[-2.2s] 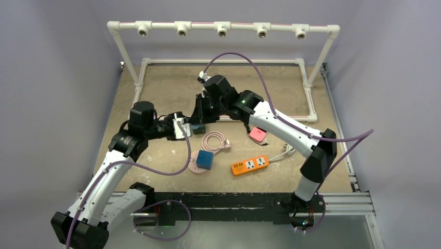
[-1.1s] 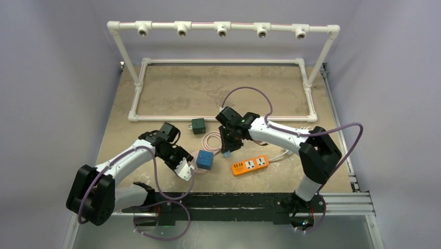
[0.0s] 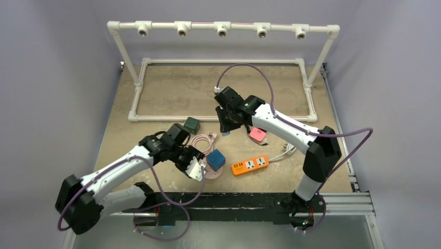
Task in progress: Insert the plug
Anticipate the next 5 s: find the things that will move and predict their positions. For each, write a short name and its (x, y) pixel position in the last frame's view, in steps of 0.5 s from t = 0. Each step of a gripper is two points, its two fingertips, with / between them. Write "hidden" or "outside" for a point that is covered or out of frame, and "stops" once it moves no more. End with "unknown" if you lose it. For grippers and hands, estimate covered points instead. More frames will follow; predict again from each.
light blue plug: (226, 132) hidden (212, 170) (210, 172) stops
robot's left gripper: (201, 160)/(196, 169) (176, 123)/(185, 143) (150, 115)/(168, 122) (149, 119)/(167, 123) (151, 120)/(168, 124) stops
robot's right gripper: (222, 131)/(226, 130) (210, 153)/(213, 150) (206, 169)/(209, 165) (205, 173)/(208, 170) (205, 174)/(207, 171) (204, 169)/(207, 166) stops

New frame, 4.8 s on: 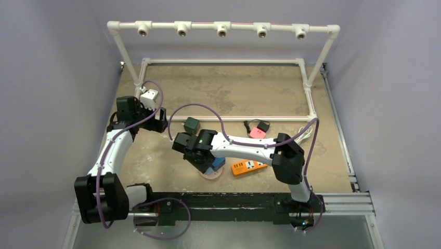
light blue plug: (209, 170) (208, 170) (208, 170) (210, 169) (206, 165) (197, 143) (185, 131) (175, 124) (170, 123) (169, 122) (188, 142)
robot's left gripper: (153, 119)/(168, 124) (154, 119)/(169, 124) (154, 119)/(169, 124) (155, 120)/(169, 124) (157, 120)/(170, 125) (165, 108)/(176, 125) (170, 115)/(176, 138) (173, 120)/(176, 138) (172, 120)/(174, 129) (171, 119)/(173, 129) (171, 122)/(178, 142)
robot's right gripper: (204, 170)/(207, 167) (205, 169)/(207, 166) (204, 169)/(207, 166) (206, 167)/(209, 164) (205, 168)/(208, 164) (199, 129)/(202, 127) (185, 129)/(188, 127) (175, 122)/(178, 121) (168, 124)/(175, 121) (172, 125)/(174, 124) (198, 147)/(202, 144)

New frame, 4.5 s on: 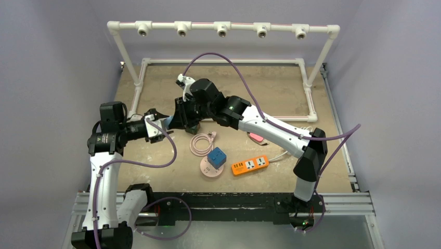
light blue plug: (169, 122) (189, 143) (209, 164) hidden hidden hidden hidden hidden hidden hidden hidden
robot's left gripper: (170, 117)/(174, 131) (171, 122)/(178, 141) (167, 120)/(177, 132) stops
robot's right gripper: (172, 125)/(175, 124) (199, 149)/(203, 147) (210, 166)/(213, 163) (207, 171)/(211, 167) stops

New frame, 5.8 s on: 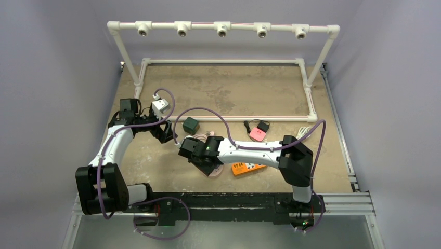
robot's left gripper: (168, 124)/(178, 135) (168, 124)/(178, 136) (168, 125)/(178, 137) (168, 126)/(177, 138) (169, 127)/(177, 139) (169, 126)/(177, 139) (169, 126)/(177, 139) (169, 127)/(177, 139) (170, 128)/(178, 141) (179, 134)/(184, 148) (182, 138)/(186, 154)
robot's right gripper: (209, 174)/(212, 170) (209, 174)/(212, 170) (202, 176)/(210, 166) (197, 171)/(206, 160) (204, 170)/(208, 166) (203, 171)/(210, 161) (205, 173)/(212, 164) (207, 174)/(211, 169) (208, 172)/(210, 169) (207, 167)/(211, 163) (208, 159)/(212, 154)

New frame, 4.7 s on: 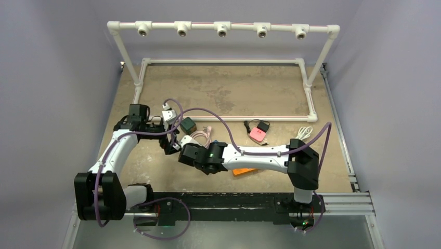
robot's left gripper: (181, 134)/(186, 149) (186, 137)/(188, 155) (193, 133)/(197, 153) (198, 129)/(209, 146) (209, 149)/(213, 170) (207, 147)/(213, 167) (207, 148)/(213, 166) (208, 148)/(214, 165) (205, 151)/(209, 166) stops
robot's right gripper: (207, 165)/(210, 160) (208, 158)/(213, 153) (213, 162)/(219, 154) (223, 153)/(233, 144) (224, 121)/(236, 118) (213, 126)/(224, 123) (211, 132)/(219, 130) (219, 142)/(224, 141) (222, 141)/(229, 139) (212, 133)/(221, 130) (212, 140)/(218, 138)

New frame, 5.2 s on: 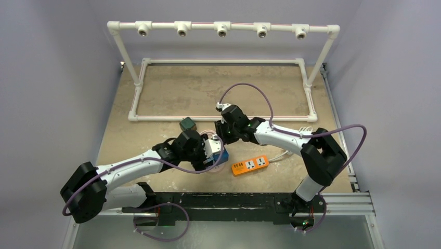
robot's left gripper: (206, 151)/(211, 166) (210, 149)/(213, 169) (210, 151)/(212, 167) (213, 154)/(213, 171) (211, 154)/(212, 168) (211, 155)/(213, 167) (210, 157)/(211, 165) (208, 154)/(208, 162) (205, 154)/(205, 163) (202, 151)/(202, 169) (201, 148)/(202, 165)
robot's right gripper: (217, 143)/(222, 141) (220, 144)/(227, 142) (221, 144)/(226, 142) (222, 144)/(226, 143) (223, 144)/(227, 143) (223, 144)/(227, 143) (227, 146)/(229, 145) (228, 144)/(230, 144) (217, 137)/(217, 137) (210, 146)/(210, 146) (209, 148)/(209, 148)

